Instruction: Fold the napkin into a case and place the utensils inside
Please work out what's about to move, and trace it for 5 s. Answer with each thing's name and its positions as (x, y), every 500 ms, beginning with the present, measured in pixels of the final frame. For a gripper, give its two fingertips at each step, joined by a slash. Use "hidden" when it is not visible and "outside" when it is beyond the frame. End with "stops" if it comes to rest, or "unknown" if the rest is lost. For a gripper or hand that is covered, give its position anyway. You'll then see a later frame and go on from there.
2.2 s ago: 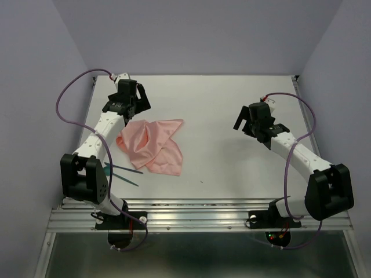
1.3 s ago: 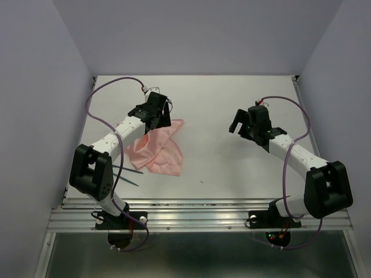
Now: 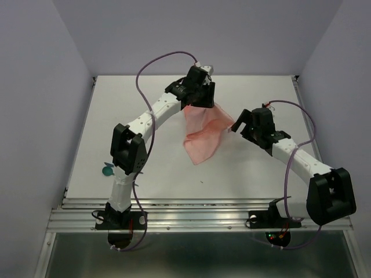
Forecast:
pink cloth napkin: (205, 130) (211, 125) (211, 125) (211, 125) (211, 120) (203, 88) (200, 99) (201, 110) stops
robot's left gripper: (204, 104)/(212, 104) (171, 121)/(182, 121) (182, 127)/(190, 127) (189, 127)/(192, 127) (189, 120)/(189, 120) (174, 43)/(174, 43) (166, 93)/(170, 94) (156, 114)/(161, 113) (155, 141)/(164, 136) (159, 148)/(165, 144) (162, 144)/(162, 144)
robot's right gripper: (233, 126)/(249, 135) (243, 128)/(256, 138) (245, 133)/(256, 139) (245, 135)/(248, 137) (246, 127)/(246, 127) (262, 45)/(262, 45) (260, 91)/(260, 91) (254, 132)/(262, 137) (250, 133)/(257, 137) stops

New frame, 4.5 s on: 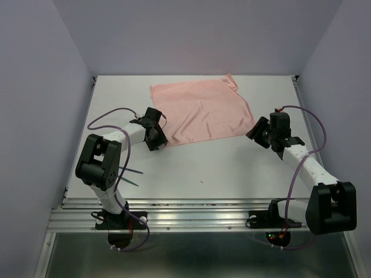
pink cloth napkin: (202, 111) (202, 111) (201, 110) (199, 110) (198, 110) (201, 111) (207, 114) stops
robot's left gripper: (159, 148)/(165, 144) (162, 144)/(162, 144) (156, 136)/(156, 136) (155, 133)/(155, 133) (155, 133)/(155, 133) (155, 122)/(155, 122) (152, 136)/(152, 136) (157, 151)/(168, 147) (161, 153)/(169, 150) (165, 150)/(167, 149) (161, 146)/(161, 146)
robot's right gripper: (247, 134)/(255, 139) (247, 134)/(255, 138) (248, 132)/(255, 137) (247, 135)/(254, 140) (251, 132)/(254, 134) (253, 116)/(253, 116) (251, 139)/(257, 144) (257, 131)/(268, 138) (259, 131)/(270, 138) (260, 131)/(270, 138) (257, 139)/(268, 147)

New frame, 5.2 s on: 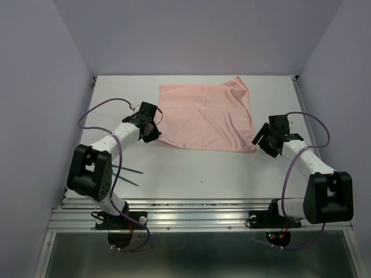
pink cloth napkin: (206, 116) (206, 109) (205, 101) (205, 93) (208, 84) (210, 111) (212, 142) (209, 132) (209, 132) (209, 139) (209, 142)
robot's left gripper: (156, 138)/(156, 138) (158, 136)/(158, 136) (158, 135)/(158, 135) (145, 80)/(145, 80) (123, 49)/(123, 49) (113, 57)/(113, 57) (150, 86)/(150, 86) (160, 88)/(160, 88) (159, 88)/(159, 88) (156, 116)/(156, 116) (159, 134)/(159, 134)
robot's right gripper: (255, 143)/(266, 151) (250, 148)/(257, 153) (251, 146)/(251, 146) (267, 81)/(267, 81) (305, 45)/(305, 45) (322, 61)/(322, 61) (273, 91)/(273, 91) (256, 95)/(256, 95) (253, 98)/(253, 98) (254, 119)/(254, 119) (258, 134)/(258, 134)

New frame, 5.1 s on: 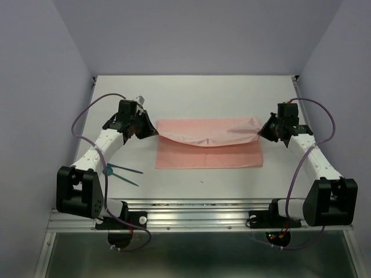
pink cloth napkin: (209, 143) (210, 145) (211, 147) (212, 147) (213, 147) stops
robot's left gripper: (157, 133)/(157, 133) (157, 148)/(157, 148) (160, 152)/(160, 152) (160, 153)/(160, 153) (161, 133)/(161, 133) (162, 146)/(162, 146) (161, 154)/(161, 154) (162, 155)/(162, 155) (155, 152)/(167, 148) (169, 151)/(176, 149) (170, 154)/(176, 152)
robot's right gripper: (260, 133)/(260, 133) (261, 150)/(261, 150) (261, 162)/(261, 162) (262, 162)/(262, 162) (266, 140)/(266, 140) (266, 150)/(266, 150) (265, 160)/(265, 160) (265, 160)/(265, 160) (261, 155)/(272, 164) (264, 158)/(265, 159) (262, 169)/(263, 171)

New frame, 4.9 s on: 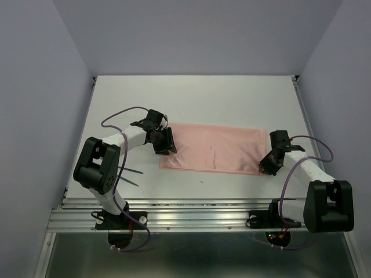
pink cloth napkin: (214, 149) (215, 149) (215, 149) (215, 149) (215, 149) (212, 148) stops
robot's left gripper: (170, 153)/(176, 152) (171, 146)/(178, 145) (177, 127)/(184, 126) (189, 124)/(196, 123) (203, 124)/(208, 122) (201, 127)/(206, 125) (198, 126)/(203, 124) (195, 125)/(201, 124) (185, 123)/(190, 122) (161, 122)/(166, 120) (158, 126)/(163, 124)
robot's right gripper: (261, 170)/(263, 171) (265, 165)/(266, 167) (267, 145)/(268, 147) (241, 130)/(241, 130) (220, 130)/(220, 130) (219, 129)/(219, 129) (242, 127)/(242, 127) (255, 128)/(255, 128) (256, 128)/(256, 128) stops

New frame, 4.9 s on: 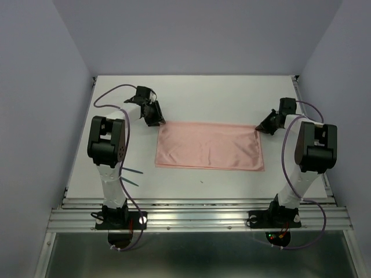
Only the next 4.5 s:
robot's left gripper: (159, 124)/(165, 122) (153, 148)/(159, 145) (156, 160)/(159, 159) (158, 160)/(158, 160) (160, 158)/(160, 158) (160, 171)/(160, 171) (161, 172)/(161, 172) (159, 155)/(169, 153) (170, 141)/(177, 139) (167, 148)/(173, 147)
robot's right gripper: (257, 128)/(257, 128) (260, 121)/(261, 122) (258, 127)/(259, 128) (258, 127)/(259, 128) (258, 128)/(259, 129) (259, 140)/(266, 147) (264, 153)/(271, 160) (265, 148)/(272, 155) (249, 138)/(249, 138) (256, 149)/(256, 149)

